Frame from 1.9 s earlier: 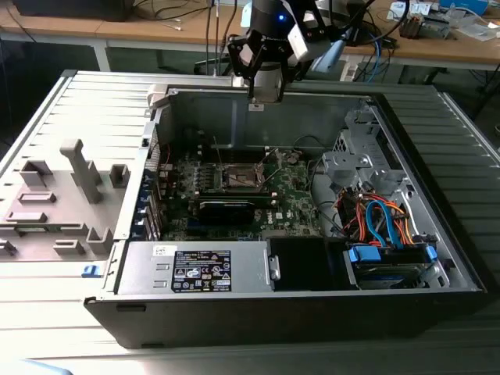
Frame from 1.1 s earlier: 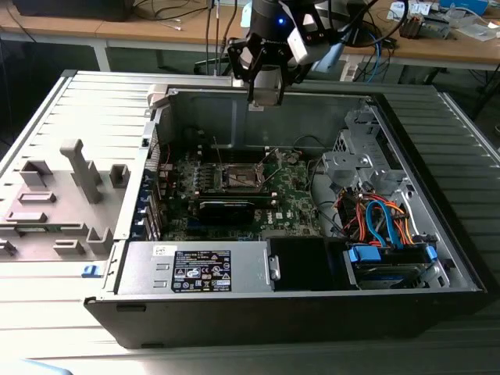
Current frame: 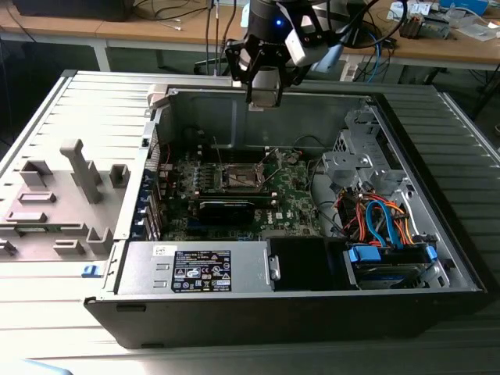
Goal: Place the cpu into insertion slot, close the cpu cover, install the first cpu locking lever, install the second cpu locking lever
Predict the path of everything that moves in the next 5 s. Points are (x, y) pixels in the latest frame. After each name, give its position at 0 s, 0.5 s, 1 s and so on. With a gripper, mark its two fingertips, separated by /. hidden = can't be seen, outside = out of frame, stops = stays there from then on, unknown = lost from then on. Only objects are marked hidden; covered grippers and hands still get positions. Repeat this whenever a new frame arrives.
silver CPU chip: (263, 99) (262, 100) (261, 100) (260, 101) (259, 101) (258, 101) (257, 101) stops
gripper: (276, 102)/(251, 100) (274, 102)/(249, 101) (273, 103)/(247, 101) (272, 103)/(247, 101) (271, 103)/(246, 102) (270, 104)/(245, 102) (269, 104)/(244, 102) (268, 104)/(242, 103) stops

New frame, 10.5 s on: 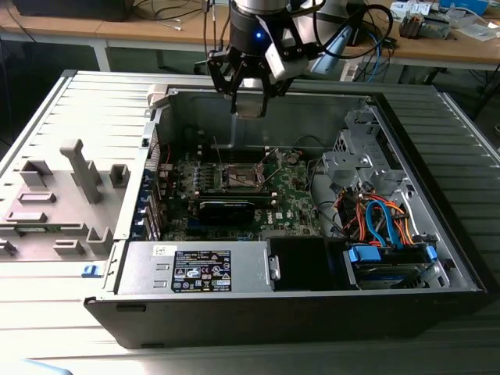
silver CPU chip: (248, 109) (248, 110) (248, 111) (248, 112) (248, 113) (247, 115) (246, 116) stops
gripper: (261, 112)/(235, 111) (261, 114)/(235, 112) (260, 115)/(235, 113) (260, 115)/(234, 114) (260, 116)/(234, 114) (259, 119)/(233, 117) stops

